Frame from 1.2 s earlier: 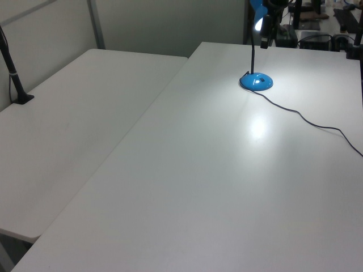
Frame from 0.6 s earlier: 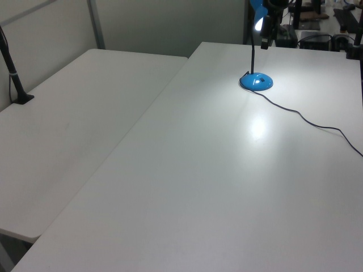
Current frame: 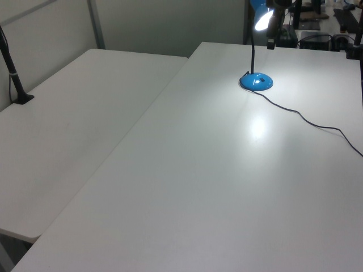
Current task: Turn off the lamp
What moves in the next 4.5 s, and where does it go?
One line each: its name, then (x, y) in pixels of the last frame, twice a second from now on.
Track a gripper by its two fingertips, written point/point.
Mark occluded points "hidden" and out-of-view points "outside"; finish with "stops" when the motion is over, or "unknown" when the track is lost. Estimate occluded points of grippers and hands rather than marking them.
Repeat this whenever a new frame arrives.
gripper: (276, 39)/(271, 49) (293, 43)/(291, 56) (288, 60)/(286, 65) (267, 76)/(267, 77) (263, 77)/(263, 77) (263, 78)/(263, 78) (263, 81)/(263, 81) (270, 83)/(270, 83) (272, 72)/(267, 81) (273, 47)/(265, 56)

